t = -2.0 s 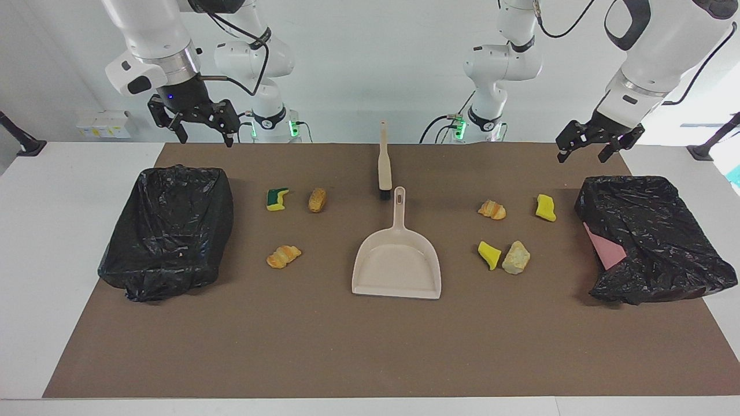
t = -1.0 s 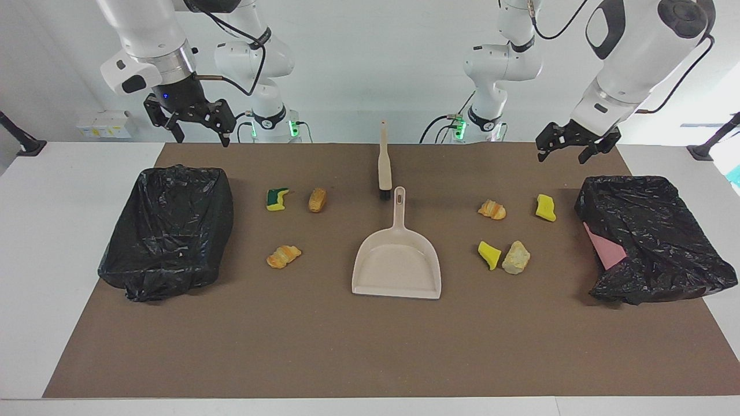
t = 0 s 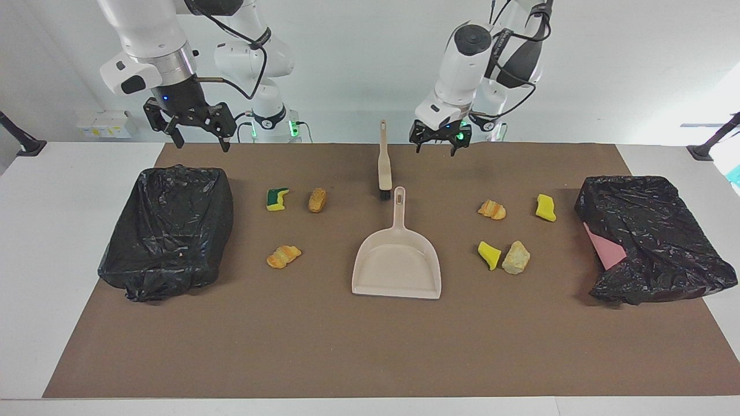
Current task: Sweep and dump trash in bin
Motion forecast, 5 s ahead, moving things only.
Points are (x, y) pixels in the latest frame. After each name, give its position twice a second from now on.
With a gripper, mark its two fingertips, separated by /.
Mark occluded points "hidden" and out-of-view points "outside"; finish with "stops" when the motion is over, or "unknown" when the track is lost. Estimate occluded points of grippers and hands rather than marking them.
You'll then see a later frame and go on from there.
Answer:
beige dustpan: (397, 257) (397, 257) (397, 257) (397, 257) (397, 257) (397, 257) (400, 259) (401, 264) (387, 269) (387, 253) (380, 242)
beige hand brush: (385, 165) (385, 165) (385, 165) hidden hidden hidden hidden hidden (428, 177) (469, 193) (518, 189)
robot's left gripper: (420, 152)/(452, 154) (379, 150)/(408, 153) (372, 147)/(398, 150) (372, 146)/(395, 148) (375, 148)/(392, 149) (379, 149)/(390, 149) (387, 148)/(394, 148) (399, 152)/(407, 151) (419, 158)/(426, 157) (457, 173)/(464, 171) (507, 173)/(513, 169)
robot's right gripper: (183, 145)/(225, 149) (235, 180)/(276, 184) (322, 203)/(359, 207) (358, 207)/(392, 211) (382, 211)/(413, 214) (386, 211)/(413, 213) (398, 212)/(408, 212) (389, 219)/(399, 218) (359, 222)/(370, 218) (343, 217)/(350, 210) (330, 223)/(335, 214)

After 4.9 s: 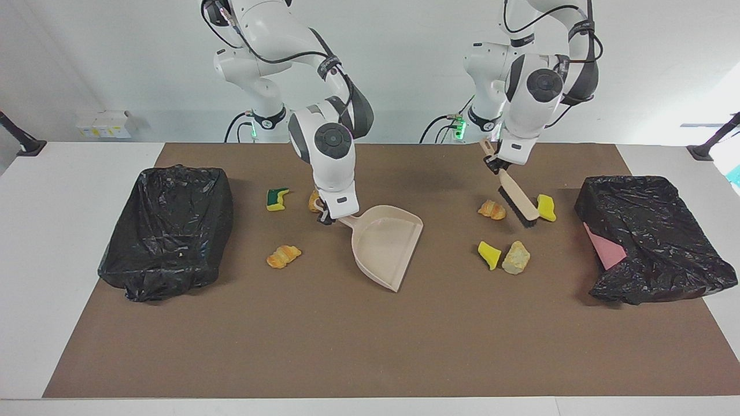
beige dustpan: (380, 243) (378, 239) (375, 235) (373, 233) stops
beige hand brush: (513, 191) (540, 183) (539, 184) (496, 197) (472, 216) (500, 220) (522, 229) (523, 242) (474, 240) (421, 219) (415, 212)
yellow sponge piece: (546, 208) (546, 208) (536, 210) (499, 225) (475, 246) (471, 251) (471, 251) (466, 252) (438, 253) (379, 237) (362, 232)
yellow sponge wedge: (489, 254) (489, 254) (489, 254) (489, 254) (484, 267) (483, 270) (483, 270) (480, 273) (461, 282) (438, 271) (432, 268)
small croissant: (493, 210) (493, 210) (493, 210) (473, 212) (452, 229) (447, 233) (447, 233) (447, 233) (440, 229) (398, 214) (379, 210)
pale bread chunk: (516, 258) (516, 258) (516, 258) (516, 258) (516, 258) (516, 258) (516, 258) (506, 258) (457, 256) (402, 239) (390, 231)
robot's left gripper: (497, 172)/(504, 169) (548, 170)/(554, 166) (523, 168)/(529, 165) (475, 182)/(481, 179) (450, 205)/(455, 202) (472, 198)/(478, 195) (525, 206)/(532, 204) (516, 224)/(524, 224) (473, 219)/(481, 220) (418, 198)/(426, 200) (400, 186)/(408, 187)
robot's right gripper: (332, 221)/(337, 212) (328, 227)/(332, 218) (328, 228)/(330, 218) (326, 228)/(328, 219) stops

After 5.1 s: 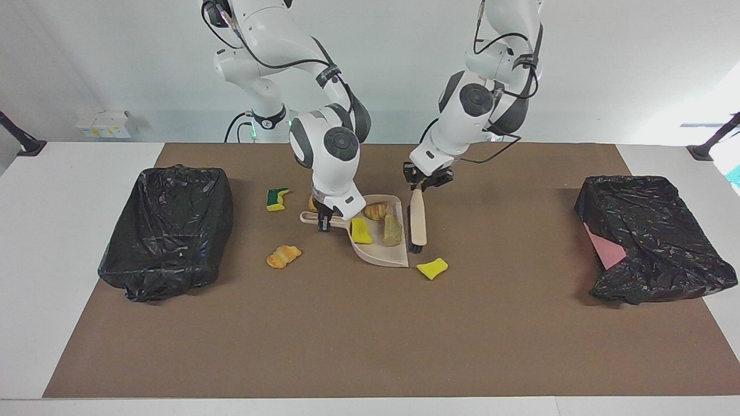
beige dustpan: (370, 229) (370, 229) (370, 229) (370, 229) (370, 229) (361, 234) (320, 229) (259, 211) (196, 197) (157, 190) (143, 185)
beige hand brush: (417, 211) (473, 239) (461, 250) (422, 222) (406, 209) (432, 204) (436, 192) (419, 179) stops
yellow sponge piece: (361, 231) (361, 231) (361, 231) (361, 231) (361, 223) (353, 227) (313, 221) (250, 203) (189, 186) (149, 180) (145, 180)
yellow sponge wedge: (432, 268) (432, 268) (432, 268) (405, 259) (391, 249) (380, 254) (337, 250) (271, 232) (203, 215) (166, 210) (166, 207)
small croissant: (376, 210) (376, 210) (376, 210) (376, 210) (378, 208) (371, 213) (335, 207) (280, 190) (222, 177) (181, 170) (174, 171)
pale bread chunk: (391, 230) (390, 230) (386, 230) (387, 230) (380, 228) (371, 232) (330, 227) (268, 208) (206, 193) (167, 188) (168, 189)
robot's left gripper: (413, 189)/(421, 190) (464, 213)/(472, 213) (459, 226)/(468, 228) (429, 201)/(436, 204) (404, 180)/(411, 183) (435, 187)/(442, 188) (434, 164)/(442, 164) (407, 158)/(414, 157) (402, 164)/(416, 163) (424, 177)/(453, 174) (481, 185)/(512, 184)
robot's right gripper: (321, 229)/(322, 219) (321, 229)/(322, 219) (321, 229)/(322, 219) (321, 229)/(322, 219) (321, 229)/(322, 219) (318, 230)/(319, 220) (271, 227)/(274, 217) (193, 201)/(198, 191) (132, 183)/(138, 173) (83, 168)/(90, 158) (74, 164)/(79, 154)

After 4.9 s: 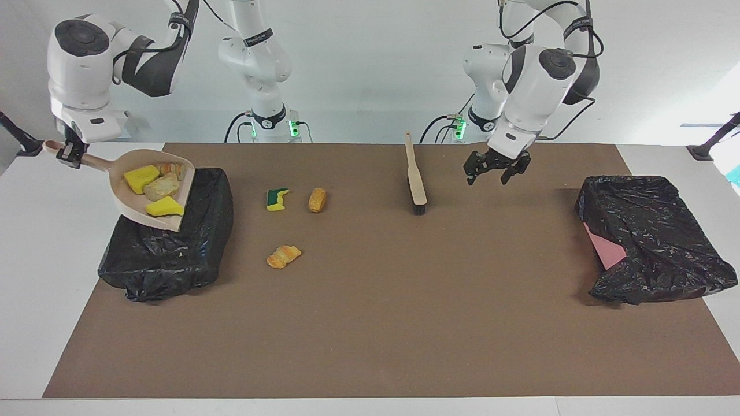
beige dustpan: (143, 186) (141, 181) (131, 176) (122, 170) (129, 177) (180, 215) (253, 264) (318, 276) (369, 280) (416, 283) (423, 273)
yellow sponge piece: (140, 178) (172, 191) (180, 196) (178, 200) (178, 201) hidden (178, 201) stops
yellow sponge wedge: (164, 207) (174, 209) (176, 213) (167, 220) (165, 222) hidden (165, 222) stops
small croissant: (170, 170) (193, 178) (203, 187) (203, 187) (203, 187) hidden hidden (203, 187) stops
pale bread chunk: (162, 187) (197, 200) (205, 204) (205, 205) (205, 205) hidden hidden (205, 205) stops
robot's left gripper: (471, 184)/(502, 182) (521, 190)/(553, 188) (539, 179)/(575, 177) (546, 176)/(584, 176) (556, 171)/(596, 172) (555, 170)/(595, 171) (559, 170)/(598, 170) (558, 169)/(598, 170) (555, 164)/(593, 165) stops
robot's right gripper: (74, 166)/(80, 156) (78, 158)/(82, 148) (69, 148)/(73, 138) (57, 136)/(62, 126) (58, 138)/(65, 128) (106, 172)/(115, 164) (199, 215)/(210, 209) (285, 219)/(298, 216) (361, 221)/(373, 220) (413, 228)/(424, 228) (418, 225)/(429, 225)

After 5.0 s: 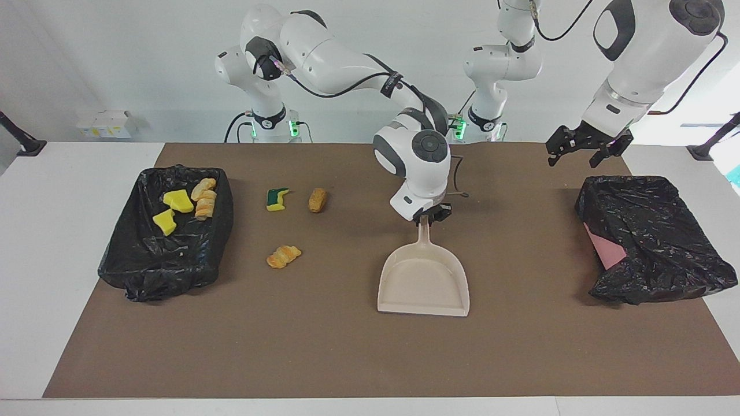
beige dustpan: (423, 273) (424, 272) (424, 272) (424, 272) (424, 272) (424, 272) (431, 275) (458, 278) (488, 266) (497, 254) (491, 235)
beige hand brush: hidden hidden (415, 178) (415, 178) (415, 178) (415, 178) (415, 178) (416, 178) (419, 177) (403, 182) (353, 183)
robot's left gripper: (553, 163)/(591, 164) (552, 165)/(591, 166) (530, 185)/(568, 186) (474, 215)/(510, 216) (428, 227)/(462, 228) (414, 226)/(439, 226) (424, 228)/(434, 228) (449, 230)/(460, 231) (496, 210)/(508, 213) (523, 206)/(534, 212) (523, 196)/(532, 203)
robot's right gripper: (418, 225)/(429, 225) (412, 221)/(436, 221) (394, 188)/(425, 187) (375, 154)/(403, 152) (388, 145)/(412, 141) (394, 147)/(415, 144) (397, 147)/(415, 143) (402, 146)/(417, 143) (406, 147)/(414, 146) (404, 152)/(411, 152) (355, 144)/(364, 145)

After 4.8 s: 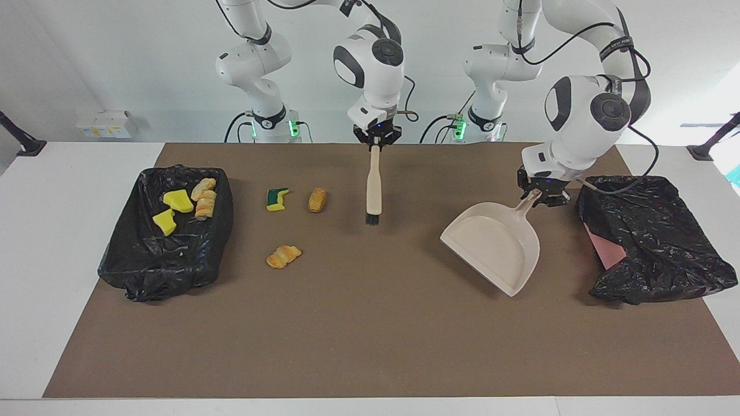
beige dustpan: (497, 242) (478, 221) (451, 206) (427, 195) (410, 196) (403, 196) (400, 200) (397, 208) (396, 216) (411, 220) (428, 214)
beige hand brush: (373, 185) (308, 178) (282, 175) (269, 175) (299, 182) (343, 181) (369, 176) (366, 177) (341, 199) (289, 235) (261, 253)
green and yellow sponge: (277, 199) (277, 199) (277, 199) (282, 201) (307, 208) (355, 204) (383, 200) (380, 213) (388, 231) (408, 239) (427, 235)
brown bread roll: (317, 200) (317, 200) (317, 200) (317, 200) (326, 202) (366, 203) hidden (385, 213) (385, 218) (401, 222) (418, 217)
robot's left gripper: (525, 199)/(535, 205) (519, 189)/(525, 197) (492, 179)/(497, 187) (468, 178)/(470, 186) (448, 177)/(451, 185) (440, 179)/(443, 186) (438, 182)/(441, 189) (436, 192)/(439, 200) (436, 200)/(439, 207) (451, 204)/(455, 212) (474, 196)/(479, 204)
robot's right gripper: (372, 150)/(381, 151) (321, 142)/(329, 145) (288, 141)/(295, 145) (286, 139)/(293, 142) (312, 145)/(320, 147) (345, 146)/(353, 146) (364, 136)/(372, 134) (355, 140)/(363, 138) (330, 159)/(339, 158) (271, 198)/(281, 197) (254, 211)/(263, 211)

